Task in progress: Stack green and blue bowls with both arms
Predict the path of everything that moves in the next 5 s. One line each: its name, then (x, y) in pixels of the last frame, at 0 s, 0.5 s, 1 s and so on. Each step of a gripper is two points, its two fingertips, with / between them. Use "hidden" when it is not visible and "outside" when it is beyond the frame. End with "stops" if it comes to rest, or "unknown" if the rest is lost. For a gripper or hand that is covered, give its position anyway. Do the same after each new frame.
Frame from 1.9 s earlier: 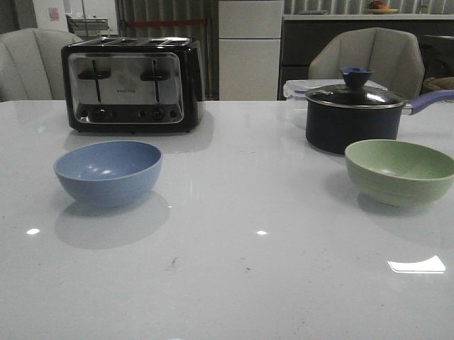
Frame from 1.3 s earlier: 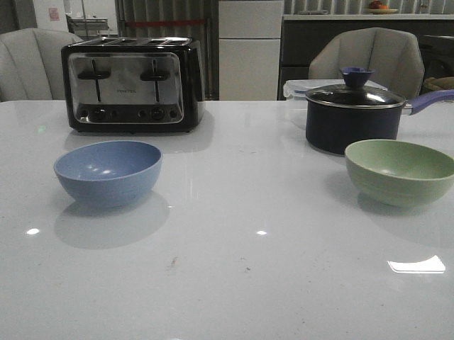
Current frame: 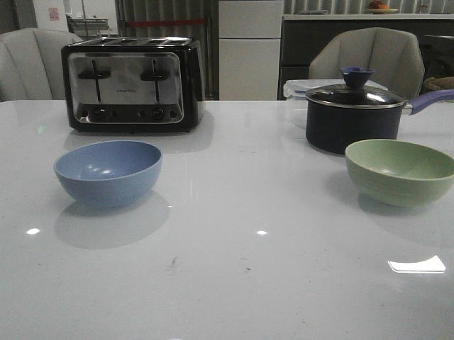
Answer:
green bowl: (400, 172) (400, 172) (400, 172) (400, 172) (395, 165) (371, 132) (263, 191) (255, 212) (244, 217) stops
robot's right gripper: outside outside outside (447, 156)/outside (440, 174)/outside (411, 129)/(426, 129) (298, 173)/(312, 171) (296, 211)/(310, 209) (278, 191)/(308, 188) (350, 117)/(383, 107) outside

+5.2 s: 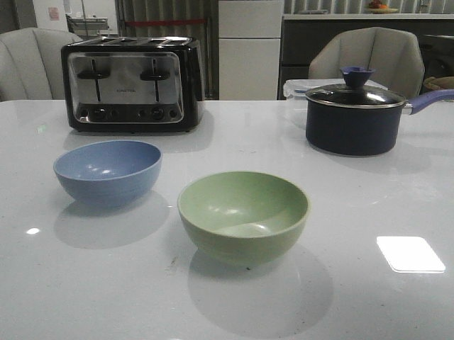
blue bowl: (108, 173) (108, 173) (108, 173) (126, 138) (149, 94) (199, 110) (246, 177) (243, 196) stops
robot's left gripper: outside (12, 137)/(53, 142) (64, 169)/(97, 173) (78, 171)/(87, 173) (75, 85)/(84, 85) (169, 92)/(178, 92) (207, 167)/(216, 169) (200, 181)/(219, 186) (173, 81)/(205, 84) outside/(26, 48) outside

